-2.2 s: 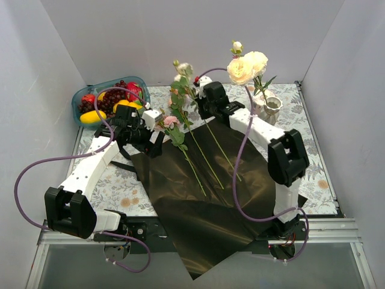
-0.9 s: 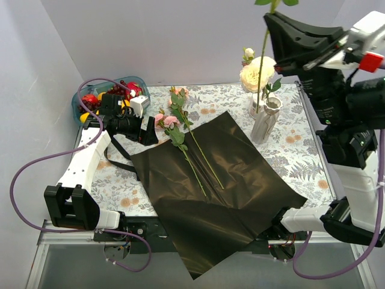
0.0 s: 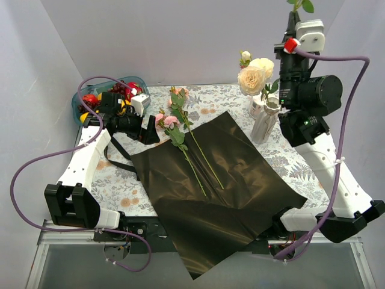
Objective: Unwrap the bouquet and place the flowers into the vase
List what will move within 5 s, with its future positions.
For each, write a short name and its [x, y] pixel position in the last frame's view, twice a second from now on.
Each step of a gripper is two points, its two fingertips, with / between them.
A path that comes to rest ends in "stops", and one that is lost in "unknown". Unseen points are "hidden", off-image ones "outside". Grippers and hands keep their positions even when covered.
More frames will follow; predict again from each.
white rose stem: [295, 15] [299, 20] [303, 25] [300, 37] [294, 49] [283, 55] [275, 56] stops
robot's left gripper: [145, 133]/[160, 140] [146, 134]/[160, 142] [149, 135]/[161, 142] [148, 134]/[161, 140] [148, 132]/[161, 139] [146, 130]/[160, 138] [146, 129]/[160, 137] [141, 126]/[156, 130] [126, 126]/[142, 128] [127, 129]/[143, 131] [127, 129]/[143, 131]
robot's right gripper: [294, 12]/[294, 12] [305, 17]/[305, 17] [310, 20]/[310, 20] [297, 36]/[298, 36] [288, 37]/[310, 39] [279, 30]/[303, 30] [243, 11]/outside [154, 136]/[165, 109] [184, 134]/[196, 121] [190, 133]/[197, 127] [188, 130]/[195, 126]

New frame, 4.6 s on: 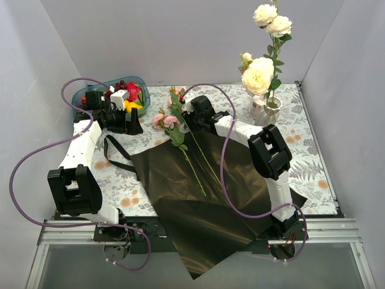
peach rose stem: [190, 129] [190, 129] [190, 129] [178, 115] [163, 95] [191, 57] [258, 31] [301, 16] [301, 19] [307, 22] [306, 32]
robot's left gripper: [127, 129]/[143, 131] [127, 129]/[143, 131] [127, 129]/[143, 132] [126, 131]/[142, 133] [110, 118]/[127, 117] [109, 118]/[125, 116] [113, 118]/[128, 117] [120, 121]/[133, 122] [122, 121]/[134, 124] [125, 120]/[135, 121] [125, 120]/[134, 121]
robot's right gripper: [189, 127]/[196, 122] [188, 132]/[195, 127] [189, 130]/[192, 128] [191, 129]/[191, 129] [167, 103]/[167, 103] [192, 60]/[192, 60] [300, 22]/[300, 22] [298, 8]/[298, 8] [301, 19]/[301, 19] [314, 16]/[314, 16] [302, 34]/[302, 34]

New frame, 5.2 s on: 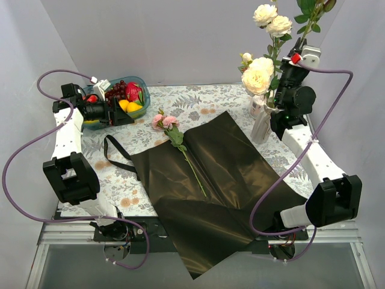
peach rose stem: [303, 39] [308, 54] [300, 61] stops
pink rose stem: [178, 144] [178, 144] [178, 144] [178, 144] [178, 144] [178, 144] [178, 144] [168, 119] [155, 86] [197, 59] [283, 39]
large cream peony stem: [260, 82] [260, 82] [260, 82] [260, 82] [260, 82] [260, 82] [260, 82] [260, 82] [260, 82] [265, 79] [274, 75]
robot's left gripper: [125, 119]/[134, 121] [124, 120]/[134, 121] [123, 120]/[134, 120] [118, 118]/[130, 117] [113, 121]/[127, 118] [113, 121]/[127, 119] [113, 122]/[127, 120] [113, 123]/[127, 121] [110, 120]/[124, 118] [102, 120]/[115, 116] [106, 121]/[117, 117]
robot's right gripper: [300, 37]/[306, 38] [296, 23]/[322, 29] [240, 18]/[271, 13] [155, 92]/[171, 70] [173, 151]/[182, 140] [178, 149]/[186, 142] [182, 156]/[190, 148] [185, 152]/[186, 152] [169, 122]/[169, 122] [185, 56]/[185, 56] [284, 36]/[284, 36]

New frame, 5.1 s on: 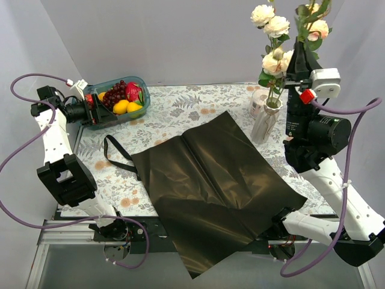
pink rose stem: [306, 33] [332, 26] [332, 12] [339, 8] [349, 7] [340, 19] [331, 31] [324, 40] [323, 43] [315, 47] [310, 51]
large cream peony stem: [276, 73] [274, 79] [263, 81] [259, 82] [257, 82] stops
robot's left gripper: [106, 121]/[117, 118] [107, 121]/[118, 119] [108, 122]/[118, 120] [110, 123]/[120, 121] [112, 124]/[121, 122] [113, 124]/[122, 122] [112, 124]/[122, 122] [112, 124]/[122, 122] [114, 125]/[123, 123] [119, 123]/[127, 120] [125, 122]/[133, 120]
robot's right gripper: [302, 36]/[302, 36] [321, 32]/[321, 32] [317, 10]/[317, 10] [313, 5]/[313, 5] outside outside [307, 45]/[308, 45] [313, 52]/[313, 52] [310, 58]/[310, 58] [305, 64]/[305, 64] [301, 68]/[301, 68]

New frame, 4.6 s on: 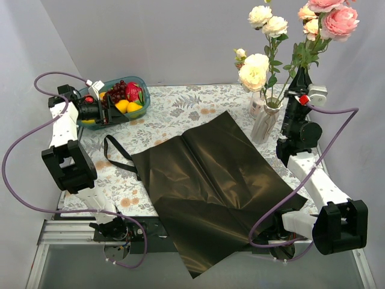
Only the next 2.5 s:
pink rose stem: [313, 48] [309, 52] [300, 58] [294, 75] [289, 89] [289, 90]
robot's left gripper: [121, 122]/[129, 119] [126, 122]/[134, 120] [129, 119]/[138, 119] [129, 118]/[139, 118] [126, 117]/[138, 117] [124, 125]/[137, 123]
robot's right gripper: [304, 64]/[304, 64] [299, 69]/[299, 69] [286, 77]/[289, 78] [277, 85]/[304, 87] [272, 111]/[298, 111] [266, 142]/[289, 143]

